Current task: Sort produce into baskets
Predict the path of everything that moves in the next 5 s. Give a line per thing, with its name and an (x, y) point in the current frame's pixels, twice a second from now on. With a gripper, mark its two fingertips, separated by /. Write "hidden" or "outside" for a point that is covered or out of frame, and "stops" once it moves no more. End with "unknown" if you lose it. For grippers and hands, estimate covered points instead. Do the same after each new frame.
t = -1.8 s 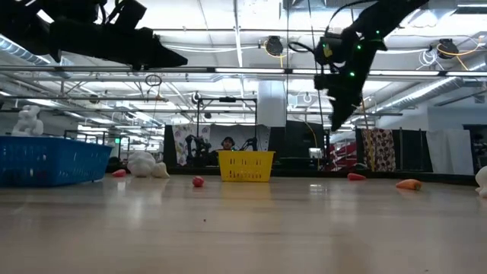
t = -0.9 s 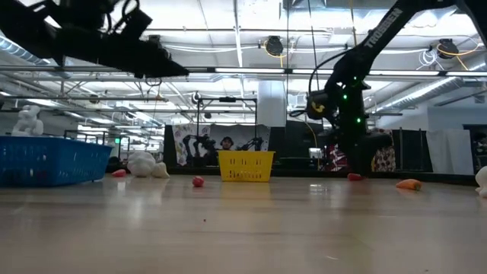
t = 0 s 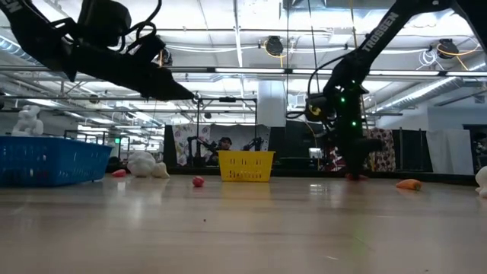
red chili pepper: (356, 177) (309, 150) (259, 122) (239, 118) (239, 128) hidden hidden hidden hidden hidden hidden
robot's left gripper: (188, 95)/(194, 97) (188, 95)/(194, 97) (188, 97)/(194, 99) (188, 97)/(194, 99) (188, 98)/(193, 100) (188, 99)/(193, 102) (190, 97)/(195, 98) (194, 88)/(199, 89) (180, 90)/(184, 91) (176, 87)/(181, 88) (176, 88)/(181, 89)
robot's right gripper: (353, 180)/(351, 179) (308, 150)/(307, 150) (255, 122)/(254, 122) (228, 114)/(229, 114) (239, 130)/(241, 130) (242, 131)/(245, 130) (236, 112)/(237, 113) (217, 99)/(214, 98) (197, 115)/(190, 110) (181, 144)/(170, 134) (194, 160)/(180, 152)

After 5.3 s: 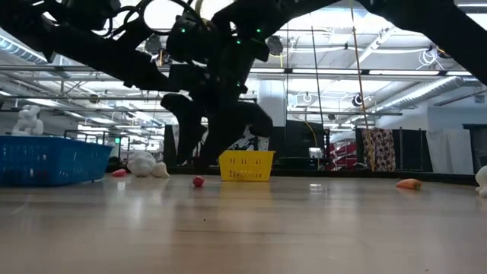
red chili pepper: (198, 182) (198, 182) (211, 158) (223, 134) (234, 115) hidden hidden hidden hidden hidden hidden
robot's left gripper: (176, 89)/(180, 90) (173, 94)/(177, 96) (170, 100)/(174, 103) (169, 100)/(174, 103) (170, 100)/(174, 102) (170, 100)/(174, 102) (170, 100)/(174, 102) (170, 101)/(174, 103) (171, 102)/(175, 103) (179, 85)/(183, 84) (182, 76)/(186, 75)
robot's right gripper: (200, 168)/(182, 161) (204, 175)/(185, 168) (210, 191)/(200, 187) (213, 150)/(212, 150) (227, 115)/(227, 115) (234, 123)/(233, 123) (253, 131)/(253, 132) (296, 126)/(296, 131) (343, 127)/(347, 132) (400, 153)/(411, 155) (401, 171)/(419, 172)

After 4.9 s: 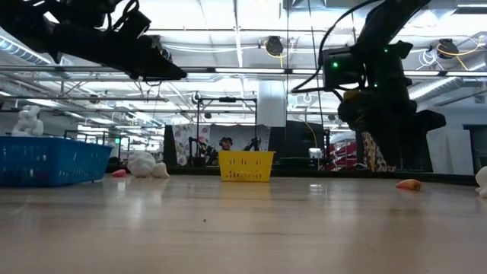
orange carrot: (409, 184) (408, 184) (408, 184) (377, 166) hidden hidden hidden hidden hidden hidden hidden
robot's left gripper: (182, 77)/(186, 75) (182, 77)/(186, 75) (182, 77)/(186, 75) (182, 75)/(187, 73) (183, 75)/(187, 73) (179, 82)/(184, 81) (168, 99)/(174, 99) (132, 121)/(144, 119) (119, 153)/(131, 154) (112, 166)/(124, 168) (111, 175)/(123, 177)
robot's right gripper: (395, 166)/(411, 168) (393, 183)/(410, 185) (402, 188)/(411, 188) (374, 169)/(375, 169) (259, 101)/(259, 102) (238, 128)/(241, 130) (242, 127)/(249, 130) (254, 103)/(257, 106) (293, 98)/(295, 101) (299, 97)/(302, 100) (300, 98)/(302, 100)

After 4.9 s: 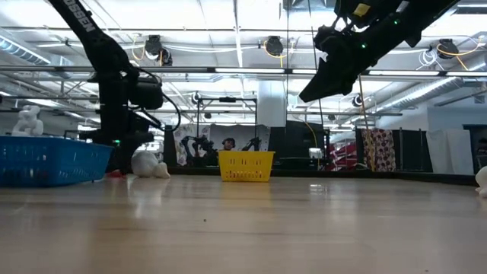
red chili pepper: (116, 174) (115, 174) (113, 165) (139, 141) (188, 111) (228, 111) (232, 126) (237, 140) hidden hidden hidden
robot's left gripper: (110, 174)/(122, 176) (112, 179)/(119, 180) (115, 168)/(117, 168) (141, 143)/(143, 143) (196, 110)/(197, 109) (231, 111)/(233, 109) (242, 115)/(244, 114) (238, 125)/(243, 122) (236, 115)/(244, 111) (218, 102)/(226, 101) (214, 88)/(221, 88)
robot's right gripper: (300, 98)/(302, 100) (300, 98)/(302, 100) (300, 98)/(303, 101) (300, 98)/(302, 101) (296, 92)/(298, 95) (294, 96)/(297, 100) (294, 96)/(297, 99) (294, 96)/(296, 99) (288, 85)/(290, 90) (294, 66)/(295, 76) (417, 70)/(424, 86)

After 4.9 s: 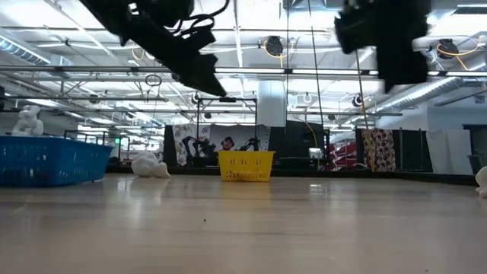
orange carrot: hidden hidden hidden hidden hidden hidden hidden hidden hidden (435, 194) (316, 149)
robot's left gripper: (219, 93)/(225, 95) (213, 57)/(218, 54) (215, 55)/(219, 51) (214, 57)/(219, 52) (207, 83)/(208, 81) stops
robot's right gripper: (381, 79)/(386, 92) outside outside outside outside outside outside outside outside outside (316, 166)/(318, 167)

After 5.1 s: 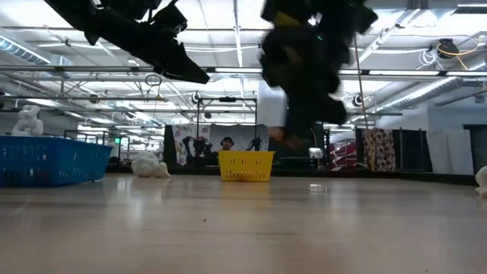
robot's left gripper: (207, 82)/(208, 80) (206, 84)/(208, 82) (204, 88)/(206, 86) (201, 92)/(203, 91) (177, 114)/(178, 113) (174, 133)/(170, 135) (173, 153)/(164, 157) (169, 163)/(156, 168) (164, 171)/(154, 175) (161, 176)/(151, 179) (159, 176)/(154, 177)
robot's right gripper: (288, 143)/(289, 145) (254, 129)/(255, 129) (244, 141)/(246, 142) (256, 134)/(262, 137) (316, 73)/(317, 80) (334, 63)/(330, 69) (348, 76)/(344, 80) stops

